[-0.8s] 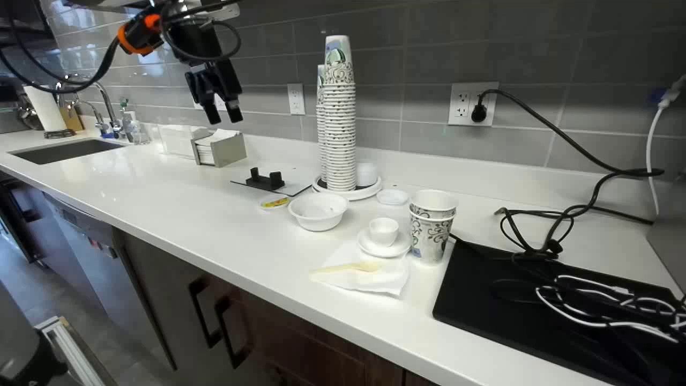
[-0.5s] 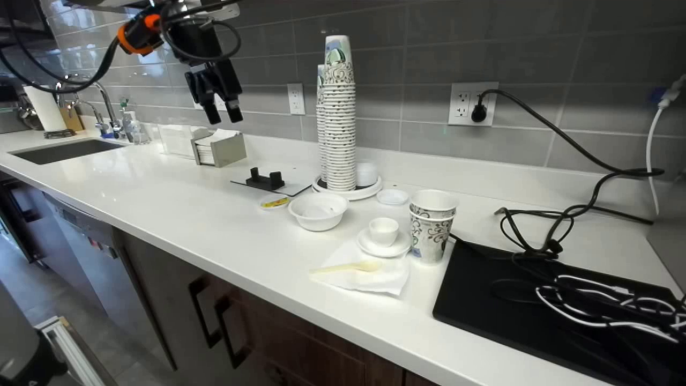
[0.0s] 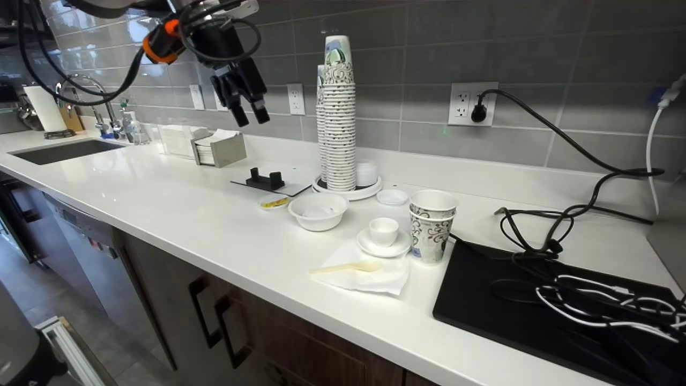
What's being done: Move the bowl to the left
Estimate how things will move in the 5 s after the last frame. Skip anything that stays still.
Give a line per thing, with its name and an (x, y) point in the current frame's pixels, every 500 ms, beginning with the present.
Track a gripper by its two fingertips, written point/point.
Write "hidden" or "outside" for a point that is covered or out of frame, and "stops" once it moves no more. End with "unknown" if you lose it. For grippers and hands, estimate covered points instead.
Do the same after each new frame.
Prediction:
white paper napkin: (367, 263) (367, 263) (367, 263) (367, 263) (367, 263) (367, 263) (367, 263) (367, 263) (365, 262) (361, 261) (347, 256)
small white cup-shaped bowl: (384, 231) (384, 231) (384, 231) (384, 231) (384, 231) (384, 231) (384, 231) (384, 231) (384, 231) (380, 230) (363, 229)
small white saucer: (384, 242) (384, 242) (384, 242) (384, 242) (384, 242) (384, 242) (384, 242) (384, 242) (384, 242) (381, 242) (364, 240)
cream plastic fork: (347, 268) (347, 268) (347, 268) (347, 268) (347, 268) (347, 268) (347, 268) (347, 268) (344, 266) (337, 263) (314, 254)
gripper: (265, 120)/(246, 124) (340, 152)/(325, 148) (351, 189)/(349, 187) (353, 216)/(353, 216) (356, 221)/(356, 221) (351, 232)/(351, 232) (352, 237)/(352, 237) (353, 241)/(353, 241) (351, 248)/(351, 248) (345, 245)/(345, 244) (329, 238)/(329, 238)

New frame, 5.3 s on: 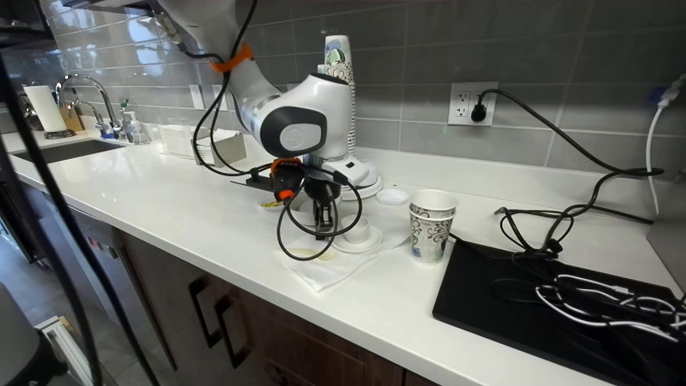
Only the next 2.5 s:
white paper napkin: (340, 253) (329, 250) (316, 246) (313, 245) stops
small white cup-shaped bowl: (355, 228) (342, 226) (329, 224) (326, 224) stops
small white saucer: (356, 238) (343, 236) (329, 234) (326, 233) stops
cream plastic fork: (305, 253) (294, 251) (281, 246) stops
wide white bowl: (316, 209) (313, 205) (308, 202) stops
gripper: (321, 238)/(321, 238) (309, 236)/(309, 236) (298, 232)/(298, 232) (293, 231)/(293, 231) (287, 233)/(287, 233) (295, 215)/(295, 215)

